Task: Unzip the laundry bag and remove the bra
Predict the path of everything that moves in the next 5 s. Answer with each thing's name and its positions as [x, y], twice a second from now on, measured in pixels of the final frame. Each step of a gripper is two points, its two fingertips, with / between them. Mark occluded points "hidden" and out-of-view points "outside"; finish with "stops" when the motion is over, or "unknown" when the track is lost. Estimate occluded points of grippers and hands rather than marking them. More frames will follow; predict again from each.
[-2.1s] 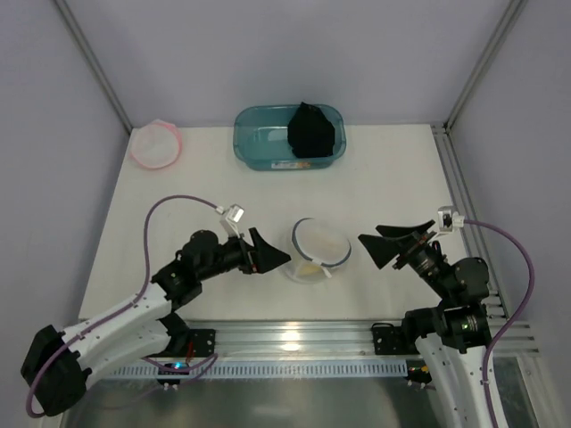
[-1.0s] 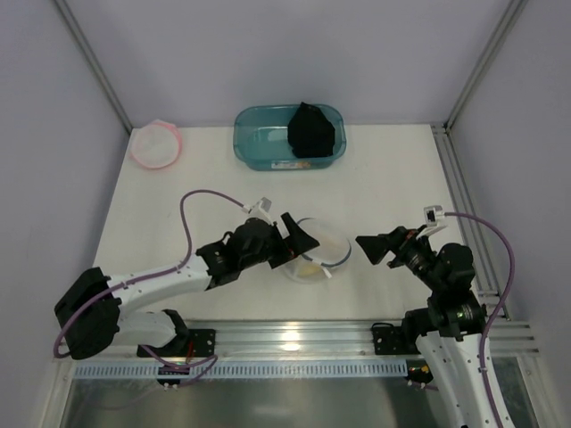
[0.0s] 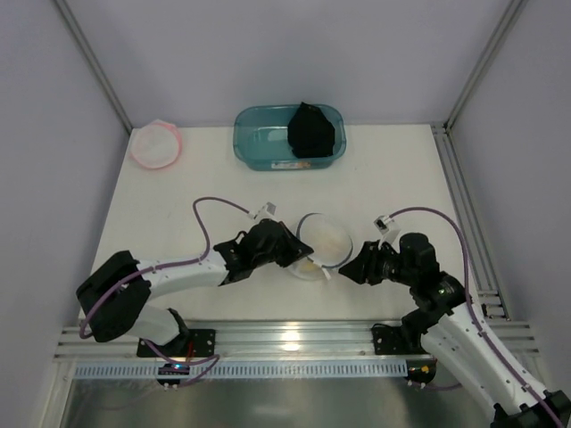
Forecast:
white mesh laundry bag with blue-grey zipper: [319, 247] [317, 246] [314, 244] [308, 241] [311, 236] [320, 231] [317, 235] [316, 239] [314, 243] stops
yellow bra with black straps: [319, 250] [317, 249] [314, 247] [308, 245] [310, 240] [321, 234] [318, 237] [316, 240] [315, 244] stops
robot's left gripper: [311, 250]/[312, 250] [310, 249]/[310, 249] [310, 249]/[311, 248] [293, 248]/[293, 248] [298, 234]/[301, 233] [274, 231]/[296, 221] [285, 257]/[303, 244] [307, 248]/[307, 248] [302, 248]/[302, 248] [301, 252]/[301, 252] [294, 256]/[306, 254]
robot's right gripper: [340, 270]/[347, 268] [329, 270]/[342, 268] [332, 264]/[332, 264] [345, 257]/[345, 257] [345, 258]/[345, 258] [332, 264]/[332, 264] [309, 267]/[309, 267] [308, 267]/[308, 267] [325, 263]/[325, 263] [345, 255]/[346, 255] [349, 248]/[349, 248]

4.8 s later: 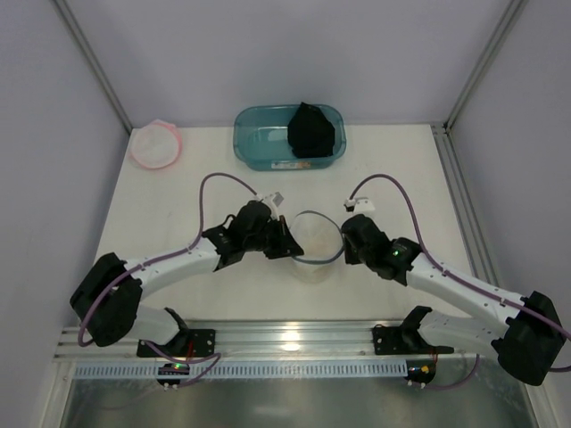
white mesh laundry bag with blue-grey zipper: [315, 246] [314, 245] [313, 246] [312, 250] [311, 256] [309, 255] [305, 252] [303, 250] [303, 244] [306, 239] [309, 239]
yellow bra with black straps: [315, 246] [314, 245] [314, 247] [313, 251] [312, 259] [310, 260] [306, 257] [304, 256] [303, 250] [305, 243] [307, 242]
robot's left gripper: [302, 253]/[302, 253] [278, 254]/[304, 250] [256, 255]/[280, 245] [266, 263]/[287, 250] [283, 262]/[300, 251] [297, 250]/[297, 250] [290, 248]/[290, 248] [292, 248]/[292, 248] [295, 245]/[295, 245] [263, 243]/[289, 236] [257, 252]/[283, 242]
robot's right gripper: [349, 248]/[349, 248] [348, 251]/[349, 251] [334, 267]/[334, 266] [301, 281]/[302, 281] [299, 280]/[299, 279] [306, 273]/[306, 273] [334, 270]/[334, 270] [344, 251]/[344, 251] [342, 234]/[342, 234] [340, 242]/[340, 242] [313, 268]/[313, 268]

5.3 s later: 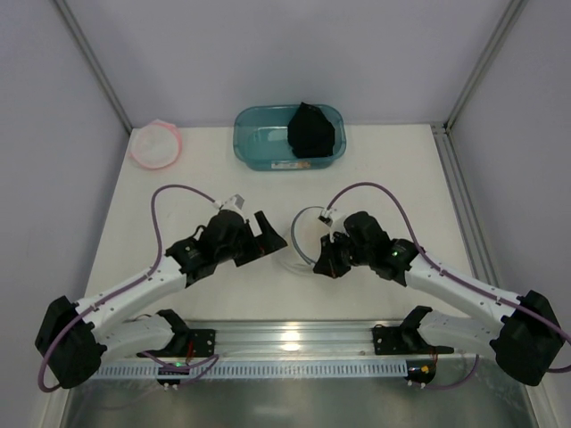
robot's left gripper: [261, 253]/[286, 243] [282, 248]/[302, 236] [300, 245]/[300, 245] [296, 243]/[296, 243] [281, 251]/[300, 238] [257, 249]/[276, 235] [240, 254]/[259, 240] [236, 259]/[255, 245] [237, 260]/[256, 246] [238, 260]/[257, 246] [242, 259]/[261, 245]
robot's right gripper: [314, 270]/[315, 270] [314, 270]/[314, 270] [319, 269]/[319, 269] [333, 263]/[333, 263] [349, 256]/[349, 256] [340, 251]/[371, 244] [302, 247]/[329, 232] [295, 238]/[308, 230] [295, 237]/[300, 234] [299, 240]/[299, 240] [308, 234]/[308, 234]

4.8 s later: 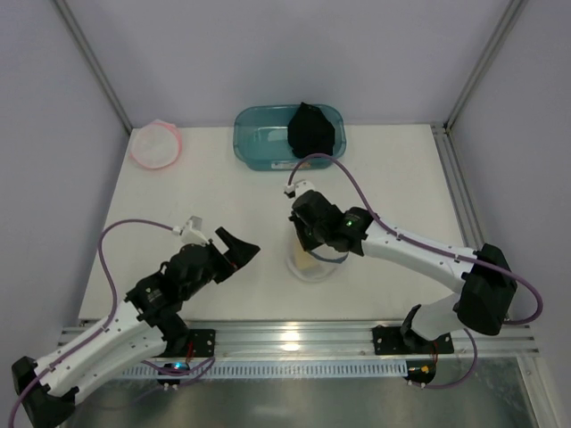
white mesh laundry bag with blue-grey zipper: [316, 246] [317, 245] [317, 247] [328, 251] [328, 263] [325, 269] [323, 270] [325, 266] [324, 259] [312, 251] [309, 249]
yellow bra with black straps: [312, 247] [313, 245] [314, 246] [313, 248] [308, 255] [304, 262] [304, 260] [306, 252] [308, 236] [301, 223] [297, 207]
robot's left gripper: [239, 261]/[258, 247] [260, 248]/[281, 236] [302, 229]/[318, 225] [306, 242]/[306, 242] [298, 250]/[298, 250] [292, 256]/[292, 256] [290, 257]/[290, 257] [289, 256]/[289, 256] [290, 255]/[290, 255] stops
robot's right gripper: [301, 238]/[302, 238] [329, 229]/[329, 228] [344, 238]/[344, 238] [379, 249]/[379, 249] [333, 242]/[360, 242] [295, 260]/[314, 255] [297, 264]/[300, 263] [302, 253]/[303, 253] [313, 231]/[314, 231] [302, 210]/[303, 210] [295, 189]/[296, 189]

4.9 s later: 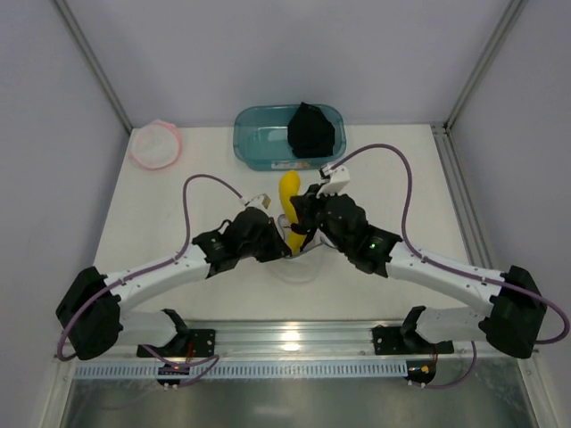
white mesh laundry bag with blue-grey zipper: [308, 249] [314, 251] [315, 258] [311, 264] [310, 265] [310, 265] [308, 264] [307, 263] [304, 263] [295, 262] [280, 264]
yellow bra with black straps: [296, 212] [302, 168] [297, 106] [294, 92] [288, 123] [282, 142] stops
robot's left gripper: [290, 251]/[290, 251] [288, 255]/[288, 255] [286, 258]/[286, 258] [281, 262]/[281, 262] [280, 262]/[280, 262] [278, 262]/[278, 262] [275, 260]/[275, 259] [276, 258]/[276, 258] [276, 259]/[276, 259] [276, 259]/[276, 259] [266, 255]/[287, 249]
robot's right gripper: [293, 197]/[294, 197] [311, 147]/[312, 146] [306, 76]/[307, 76] [296, 64]/[297, 64] [293, 119]/[294, 119] [297, 146]/[322, 146] [323, 212]/[351, 213] [347, 258]/[369, 265] [357, 265]/[360, 267] [344, 255]/[344, 255] [305, 252]/[305, 251]

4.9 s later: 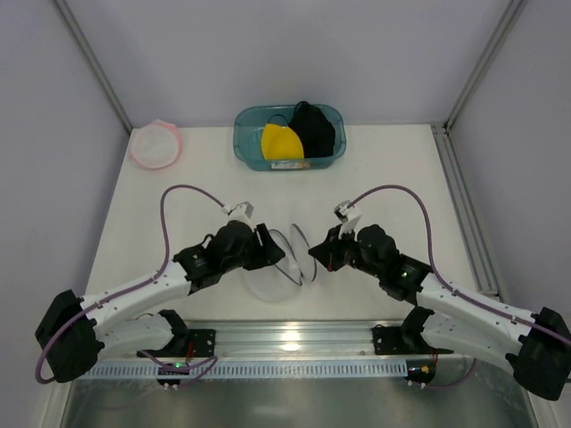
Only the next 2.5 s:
white mesh laundry bag with blue-grey zipper: [281, 263] [272, 269] [264, 275] stops
robot's left gripper: [270, 256]/[284, 253] [252, 245]/[276, 235] [234, 259]/[259, 246] [237, 261]/[262, 248] [259, 257]/[263, 255] [261, 257]/[261, 257]
robot's right gripper: [310, 251]/[310, 250] [284, 254]/[284, 253] [270, 277]/[270, 276] [266, 282]/[266, 281] [266, 281]/[266, 281] [278, 273]/[297, 251]

